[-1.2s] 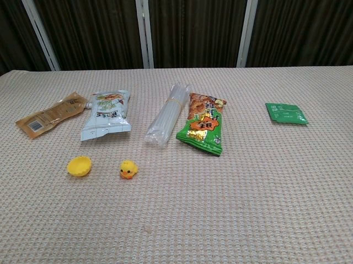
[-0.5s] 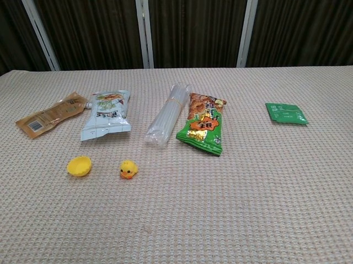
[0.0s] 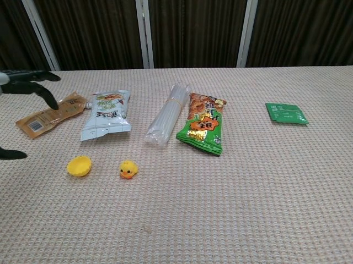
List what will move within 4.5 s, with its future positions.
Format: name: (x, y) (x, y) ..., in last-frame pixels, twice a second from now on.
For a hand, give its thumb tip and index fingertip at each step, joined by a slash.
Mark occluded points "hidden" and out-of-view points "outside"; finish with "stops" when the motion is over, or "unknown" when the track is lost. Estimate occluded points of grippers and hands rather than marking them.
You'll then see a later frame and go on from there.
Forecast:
yellow toy duck: (129, 169) (129, 169) (129, 169) (129, 170) (129, 168) (127, 155) (87, 147) (75, 154) (78, 162) (79, 164)
robot hand: (25, 156)/(56, 108) (98, 161)/(115, 136) (115, 174)/(130, 153) (121, 172)/(131, 159) (122, 172)/(131, 160) (120, 159)/(129, 147) (80, 151)/(89, 139) (68, 158)/(77, 146) (71, 166)/(81, 154) (70, 167)/(88, 146)

